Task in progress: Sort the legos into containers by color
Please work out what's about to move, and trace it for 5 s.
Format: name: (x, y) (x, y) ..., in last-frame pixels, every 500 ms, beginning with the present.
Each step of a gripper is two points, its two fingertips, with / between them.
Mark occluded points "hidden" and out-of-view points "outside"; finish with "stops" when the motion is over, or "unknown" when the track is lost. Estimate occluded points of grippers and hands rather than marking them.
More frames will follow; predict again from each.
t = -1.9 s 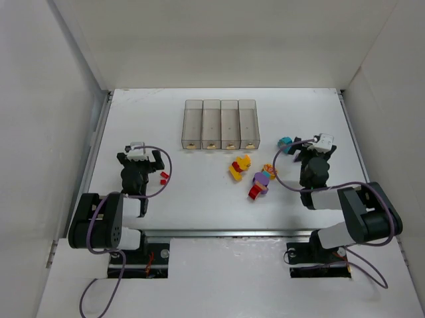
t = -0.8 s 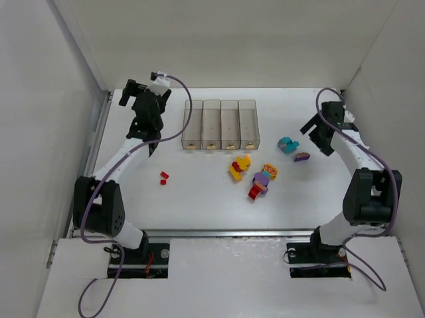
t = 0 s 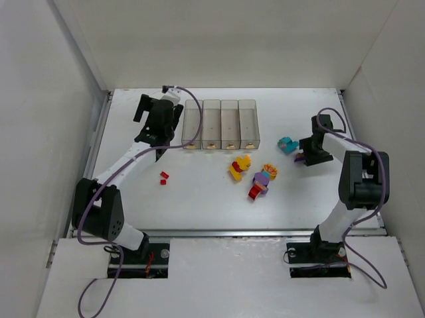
purple lego brick: (301, 157) (303, 158) hidden hidden (248, 125) stops
robot's left gripper: (140, 109)/(165, 116) (159, 120)/(182, 131) (168, 121)/(191, 131) (166, 121)/(189, 131) (170, 122)/(192, 134) (209, 119)/(225, 138) (254, 161)/(266, 180) (255, 166)/(270, 183) (257, 169)/(273, 185) (256, 174)/(268, 187) (258, 177)/(267, 187)
robot's right gripper: (302, 150)/(306, 164) (307, 156)/(308, 161) (290, 91)/(296, 93) (243, 117)/(247, 115) (239, 118)/(251, 113) (262, 103)/(283, 102) (291, 127)/(314, 134) (295, 133)/(317, 141) stops

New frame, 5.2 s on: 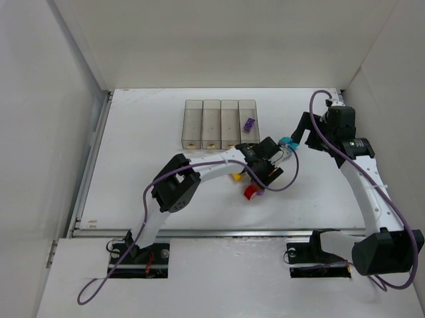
red and purple lego stack: (256, 187) (247, 175) (243, 167) (244, 166) (244, 166) (244, 168) (240, 171) (226, 183) (213, 196) stops
round yellow lego with orange print: (271, 172) (267, 159) (265, 151) (266, 150) (266, 149) (266, 150) (269, 147) (273, 143) (273, 144) (274, 143) (274, 124)
small teal lego brick: hidden (258, 158) (258, 157) (258, 156) (258, 155) (258, 156) (261, 153) (265, 148) (265, 148) (266, 147) (266, 129)
robot's left gripper: (257, 176)/(266, 187) (253, 160)/(261, 174) (250, 151)/(257, 167) (251, 149)/(259, 165) (251, 149)/(259, 164) (249, 151)/(258, 165) (241, 157)/(249, 170) (237, 161)/(245, 175) (213, 184)/(220, 197) (219, 170)/(229, 188) (248, 114)/(253, 135)
robot's right gripper: (293, 136)/(316, 142) (292, 123)/(313, 125) (269, 144)/(278, 143) (266, 144)/(272, 144) (266, 145)/(268, 145) (266, 144)/(268, 144) (272, 141)/(275, 142) (274, 139)/(277, 141) (274, 140)/(278, 141) (275, 140)/(279, 140) (276, 121)/(280, 118)

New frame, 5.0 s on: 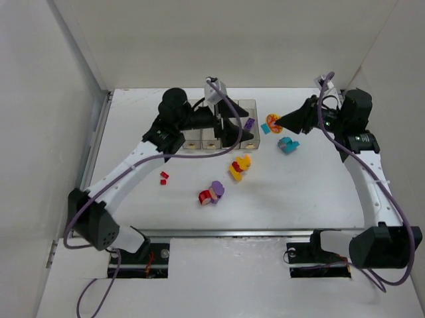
round yellow lego with orange print: (274, 123) (267, 123) (265, 126) (266, 126) (268, 122) (232, 109) (230, 124) (229, 130) stops
small teal lego brick: (266, 129) (258, 129) (255, 131) (246, 138) (234, 140) hidden hidden hidden hidden (209, 129) (215, 129)
robot's left gripper: (248, 114)/(253, 135) (257, 127)/(258, 139) (260, 129)/(260, 135) (258, 132)/(258, 137) (235, 139)/(238, 143) (202, 119)/(209, 122) (194, 121)/(201, 124) (205, 108)/(211, 111) (212, 117)/(218, 120) (208, 116)/(221, 122) (210, 108)/(222, 117)
robot's right gripper: (276, 121)/(280, 118) (271, 118)/(274, 113) (268, 124)/(271, 119) (267, 126)/(271, 122) (270, 120)/(274, 117) (234, 105)/(240, 105) (228, 121)/(235, 121) (226, 113)/(240, 115) (257, 88)/(271, 91) (257, 104)/(273, 107) (290, 117)/(310, 123)

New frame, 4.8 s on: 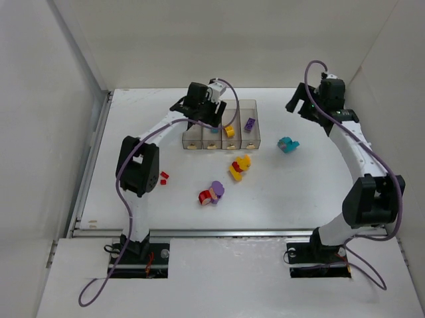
rounded teal printed lego: (285, 143) (285, 143) (285, 143) (285, 143) (282, 142) (285, 121) (277, 96) (266, 82) (264, 84) (263, 85) (268, 88)
long teal lego brick: (291, 147) (291, 147) (289, 147) (288, 147) (285, 147) (287, 129) (275, 106) (261, 92) (260, 94) (259, 95) (232, 105)
robot's left gripper: (208, 114)/(221, 121) (222, 113)/(231, 128) (224, 124)/(232, 139) (222, 126)/(230, 141) (221, 126)/(229, 141) (221, 127)/(229, 142) (240, 102)/(252, 124) (247, 87)/(264, 109) (249, 88)/(260, 100) (254, 92)/(260, 99) (229, 105)/(235, 111)
robot's right gripper: (286, 106)/(306, 113) (302, 132)/(317, 144) (282, 137)/(302, 136) (273, 147)/(292, 141) (278, 145)/(285, 142) (280, 135)/(288, 135) (269, 93)/(273, 98) (264, 86)/(265, 92) (264, 86)/(264, 93) (262, 88)/(262, 94) (273, 89)/(274, 95)

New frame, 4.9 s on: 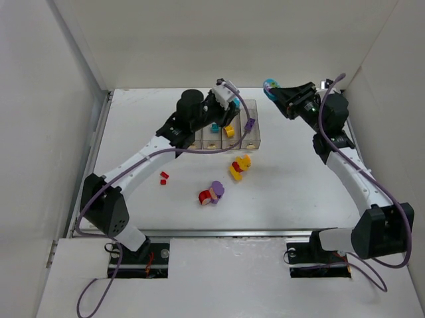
rounded teal printed lego: (272, 89) (235, 78) (216, 119) (211, 131) (212, 137) (212, 138) (212, 138) hidden hidden (212, 138) (212, 138)
long teal lego brick: (235, 103) (203, 119) hidden hidden hidden hidden (212, 119) hidden hidden (213, 117) (213, 117)
robot's left gripper: (235, 103)/(240, 109) (200, 118)/(206, 122) (184, 125)/(191, 128) (183, 124)/(190, 127) (202, 115)/(208, 118) (212, 112)/(218, 115) (210, 110)/(222, 116) (234, 122)/(244, 144) (238, 159)/(244, 180) (235, 157)/(243, 177) (240, 164)/(242, 171)
robot's right gripper: (270, 90)/(271, 96) (235, 80)/(241, 84) (216, 121)/(224, 121) (210, 121)/(224, 122) (236, 89)/(251, 92) (265, 104)/(280, 109) (267, 105)/(282, 109) (272, 121)/(290, 126) (284, 124)/(303, 130) (284, 124)/(302, 130) (283, 127)/(301, 132)

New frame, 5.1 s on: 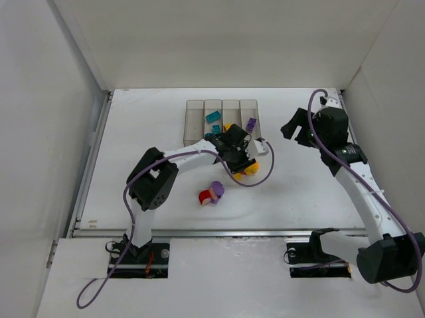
yellow and red lego stack: (242, 171) (242, 173) (240, 169) (242, 167) (244, 165) (245, 163) (246, 162) (244, 163) (244, 166) (228, 171) (227, 176)
small yellow lego brick: (254, 166) (253, 168) (254, 162) (256, 161) (259, 159) (259, 157) (259, 155) (258, 157) (258, 160) (263, 162) (265, 160)
robot's left gripper: (240, 164)/(243, 171) (239, 166)/(241, 173) (239, 161)/(241, 168) (240, 158)/(242, 166) (243, 155)/(246, 162) (244, 152)/(246, 160) (243, 152)/(245, 159) (241, 153)/(244, 161) (240, 157)/(243, 164) (225, 163)/(228, 170) (224, 164)/(229, 177)
robot's right gripper: (282, 128)/(300, 133) (275, 136)/(293, 141) (258, 154)/(271, 156) (254, 156)/(265, 159) (248, 156)/(259, 158) (246, 154)/(256, 156) (247, 151)/(252, 152) (247, 152)/(252, 154) (248, 156)/(253, 158) (253, 159)/(258, 161) (255, 157)/(260, 159)

